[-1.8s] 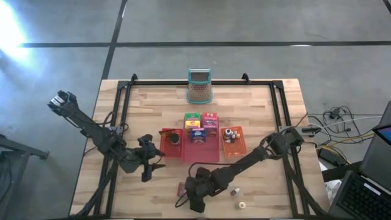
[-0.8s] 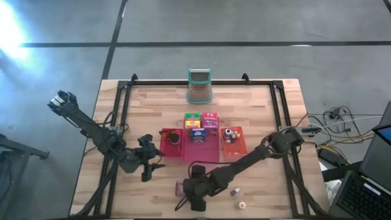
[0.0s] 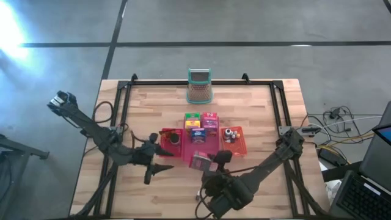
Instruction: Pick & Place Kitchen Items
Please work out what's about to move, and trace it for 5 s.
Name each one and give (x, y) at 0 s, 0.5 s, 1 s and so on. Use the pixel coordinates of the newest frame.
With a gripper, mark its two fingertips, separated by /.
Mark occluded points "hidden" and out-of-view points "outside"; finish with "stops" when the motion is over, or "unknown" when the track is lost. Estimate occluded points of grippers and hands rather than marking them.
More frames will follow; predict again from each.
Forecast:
small red box: (200, 161) (200, 158) (203, 161) (205, 165) (206, 167) (206, 169) (206, 169) (203, 170) (204, 171) (201, 168) (199, 169)
robot's left gripper: (174, 154)/(174, 166) (180, 146)/(180, 155) (182, 142)/(182, 151) (189, 145)/(186, 153) (202, 152)/(197, 160) (204, 158)/(195, 168) (205, 156)/(197, 167) (206, 164)/(196, 175) (205, 165)/(195, 176) (207, 160)/(196, 171) (203, 167)/(190, 177)
robot's right gripper: (204, 167)/(209, 153) (203, 166)/(206, 152) (204, 170)/(207, 157) (205, 174)/(209, 160) (205, 177)/(209, 163) (205, 177)/(209, 164) (203, 179)/(207, 165) (200, 177)/(203, 163) stops

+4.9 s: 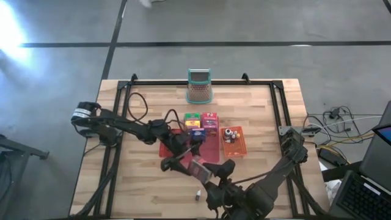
small red box: (199, 169) (199, 168) (199, 168) (199, 168) (189, 161) (173, 144) stops
robot's left gripper: (204, 165)/(191, 176) (205, 166)/(192, 177) (205, 165)/(196, 173) (204, 166)/(196, 173) (192, 156)/(187, 165) (169, 140)/(170, 149) (168, 144)/(168, 153) (169, 141)/(168, 150) (169, 142)/(168, 150) stops
robot's right gripper: (200, 176)/(204, 162) (200, 175)/(204, 162) (200, 175)/(204, 162) (200, 177)/(205, 162) (215, 184)/(219, 168) (219, 171)/(223, 158) (241, 150)/(247, 138) (253, 135)/(259, 127) stops

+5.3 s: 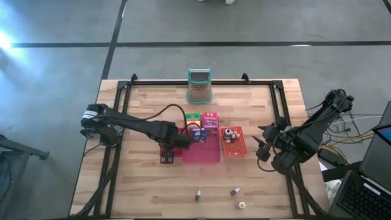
robot's left gripper: (170, 140)/(170, 151) (172, 130)/(174, 141) (169, 126)/(175, 138) (178, 153)/(179, 165) (191, 169)/(193, 181) (197, 179)/(205, 189) (194, 188)/(203, 196) (192, 191)/(200, 197) (192, 194)/(199, 200) (192, 193)/(197, 198) (195, 192)/(197, 195)
robot's right gripper: (253, 136)/(258, 127) (251, 138)/(257, 128) (240, 155)/(242, 141) (237, 156)/(238, 145) (245, 134)/(248, 127) (252, 124)/(256, 115) (255, 120)/(259, 112) stops

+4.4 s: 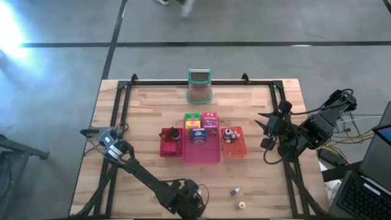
small dark bottle with white cap: (198, 195) (201, 189) (205, 184) (208, 176) (212, 167) (213, 157) (209, 158) (208, 160) stops
robot's left gripper: (192, 193)/(198, 198) (194, 192)/(197, 195) (199, 184)/(202, 188) (206, 171)/(208, 175) (217, 166)/(217, 171) (211, 154)/(211, 159) (207, 156)/(207, 160) stops
robot's right gripper: (255, 120)/(258, 114) (255, 121)/(258, 113) (254, 122)/(258, 114) (249, 135)/(250, 130) (243, 157)/(243, 153) (235, 163)/(234, 156) (227, 166)/(226, 157) (222, 170)/(221, 162) (216, 164)/(216, 156) (211, 164)/(212, 156) (210, 164)/(210, 157)

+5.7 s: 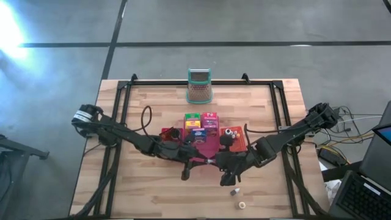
robot's left gripper: (207, 158)/(207, 162) (207, 157)/(207, 163) (203, 146)/(203, 157) (200, 143)/(202, 153) stops
robot's right gripper: (210, 163)/(210, 160) (211, 163)/(210, 160) (227, 154)/(227, 151) (234, 142)/(235, 140) (237, 143)/(238, 142) (235, 143)/(236, 142) (236, 144)/(236, 142) (237, 145)/(239, 143) (237, 146)/(239, 143) (236, 147)/(238, 142) (228, 152)/(228, 147)

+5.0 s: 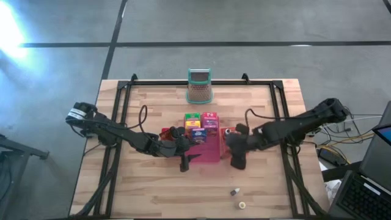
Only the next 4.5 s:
robot's right gripper: (228, 152)/(228, 147) (239, 190)/(239, 184) (242, 207)/(243, 198) (231, 205)/(230, 197) (231, 199)/(231, 190) (234, 197)/(233, 188) (235, 197)/(235, 189) (234, 195)/(234, 191) (232, 193)/(232, 190) (227, 188)/(226, 185)

